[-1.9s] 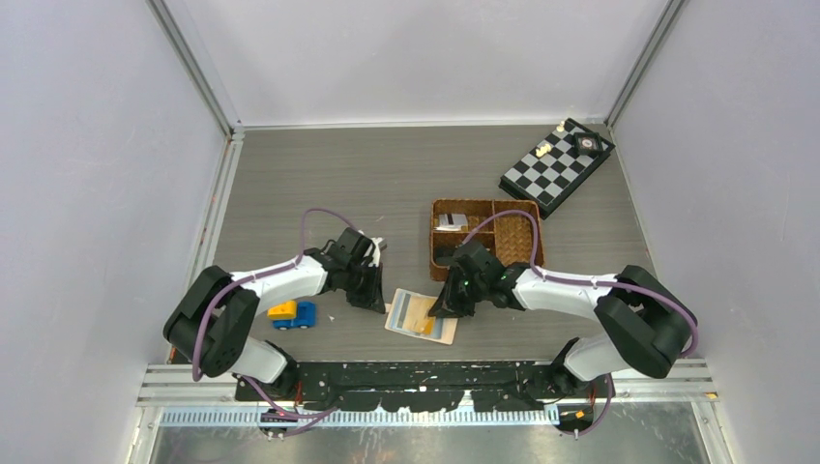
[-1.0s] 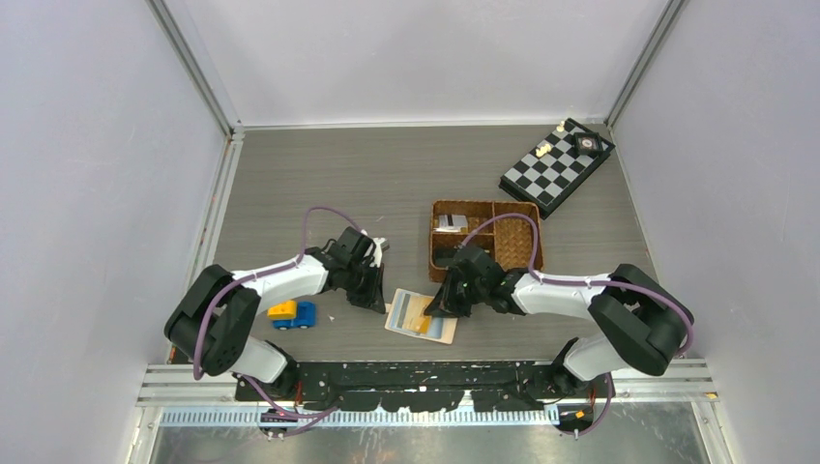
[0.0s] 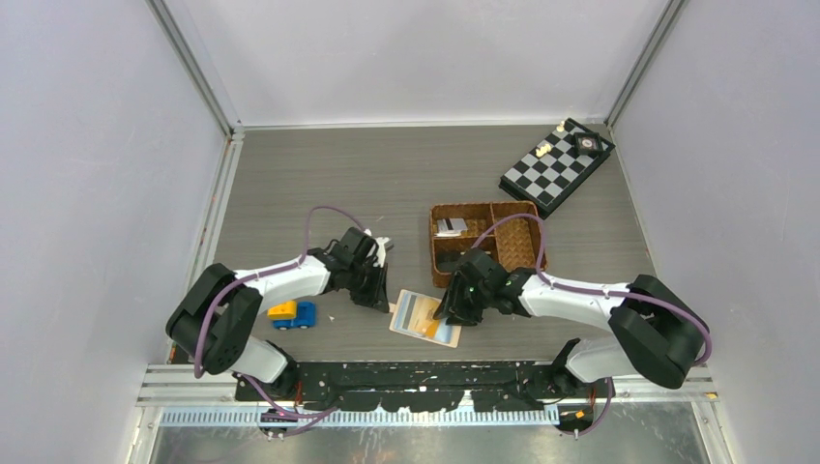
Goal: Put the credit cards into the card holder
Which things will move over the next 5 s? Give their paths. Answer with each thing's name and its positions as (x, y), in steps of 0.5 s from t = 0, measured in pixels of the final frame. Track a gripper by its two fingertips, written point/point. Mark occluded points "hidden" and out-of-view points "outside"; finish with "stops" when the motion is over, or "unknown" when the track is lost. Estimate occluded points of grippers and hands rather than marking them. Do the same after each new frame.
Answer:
orange credit card: (434, 323) (430, 321) (429, 320) (429, 319) (428, 319) (428, 319) (428, 319) (427, 319) (423, 317) (417, 316) (416, 314)
robot's right gripper: (435, 317)/(447, 322) (430, 317)/(436, 319) (427, 316)/(436, 318) (435, 319)/(443, 320) (431, 317)/(435, 318) (424, 314)/(426, 315) (427, 310)/(439, 313) (426, 313)/(437, 316) (420, 311)/(431, 313) (412, 308)/(423, 311) (413, 307)/(427, 309)

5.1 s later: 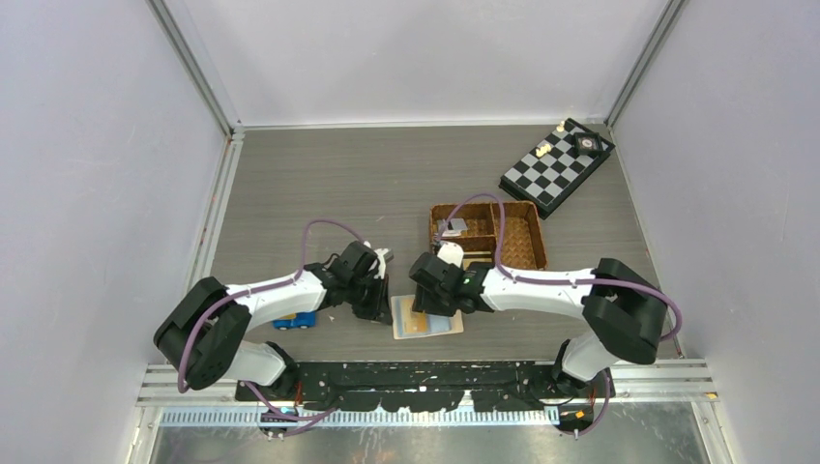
orange credit card: (416, 314) (414, 314) (415, 313) (417, 313) (418, 313) (417, 312) (412, 309) (404, 302) stops
robot's left gripper: (391, 321)/(392, 321) (391, 320)/(392, 320) (393, 320)/(393, 320) (393, 319)/(394, 319) (395, 318)/(395, 319) (394, 317)/(395, 318) (385, 305)/(388, 305) (344, 267)/(377, 270) (321, 244)/(356, 249) stops
robot's right gripper: (415, 307)/(430, 309) (433, 313)/(444, 314) (443, 316)/(456, 317) (444, 309)/(453, 311) (446, 310)/(449, 311) (462, 308)/(462, 308) (467, 300)/(476, 301) (466, 245)/(493, 248) (466, 228)/(491, 228) (439, 224)/(458, 218) (432, 234)/(448, 227)

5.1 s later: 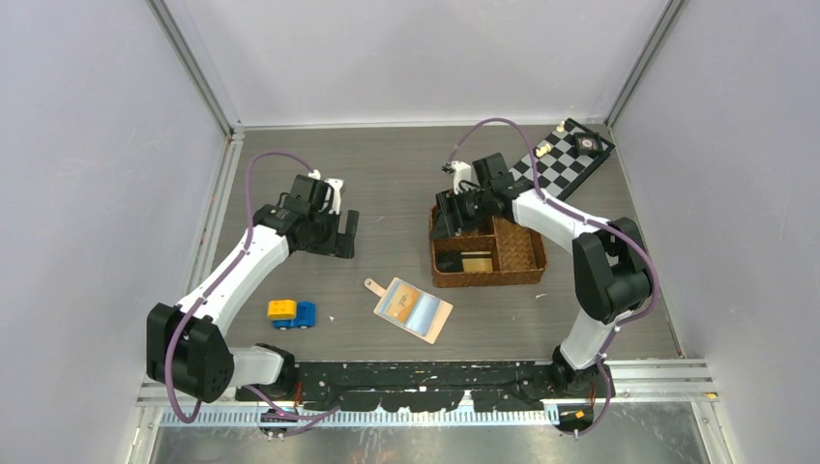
robot's left gripper: (318, 248)/(353, 253) (319, 248)/(353, 253) (319, 248)/(353, 253) (320, 248)/(354, 253) (320, 248)/(354, 253) (320, 248)/(354, 253) (320, 248)/(354, 253) (320, 248)/(354, 253) (324, 248)/(355, 253) (358, 241)/(379, 242) (414, 247)/(429, 253)
robot's right gripper: (431, 237)/(446, 230) (432, 243)/(445, 237) (432, 241)/(444, 235) (433, 241)/(447, 235) (438, 244)/(448, 239) (441, 242)/(447, 240) (443, 239)/(444, 238) (457, 229)/(457, 229) (457, 219)/(457, 219) (456, 200)/(456, 200) (450, 206)/(450, 206)

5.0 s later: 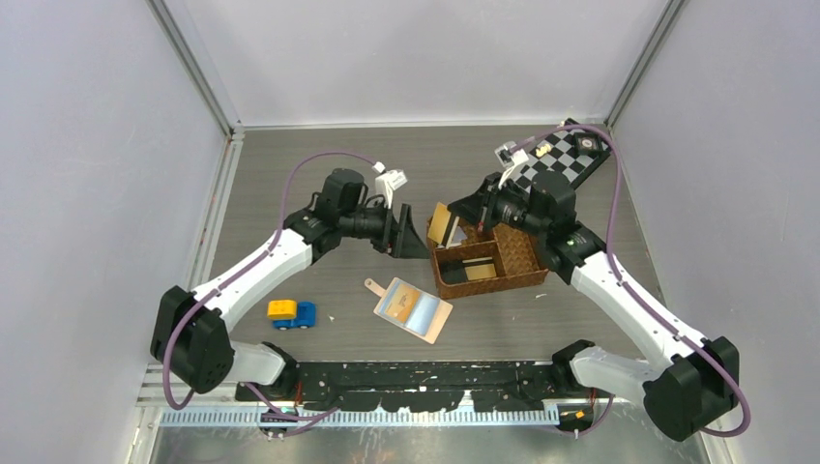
orange credit card with black stripe: (443, 226) (437, 241) (429, 250) (405, 249) (375, 246) (376, 248) (378, 252) (389, 274) (401, 297) (407, 309) (408, 312)
robot's left gripper: (415, 246)/(429, 253) (419, 242)/(430, 249) (432, 250)/(432, 250) (399, 244)/(400, 244) (374, 250)/(375, 250) (374, 249)/(375, 249) (378, 252)/(378, 252) (400, 308)/(401, 308) stops
robot's right gripper: (450, 206)/(450, 206) (443, 224)/(443, 224) (442, 226)/(442, 226) (456, 240)/(468, 241) (424, 311)/(442, 313) (424, 307)/(439, 311) (438, 313)/(440, 313) (453, 311)/(453, 311) (440, 305)/(453, 308) (437, 316)/(441, 316) (444, 315)/(444, 315)

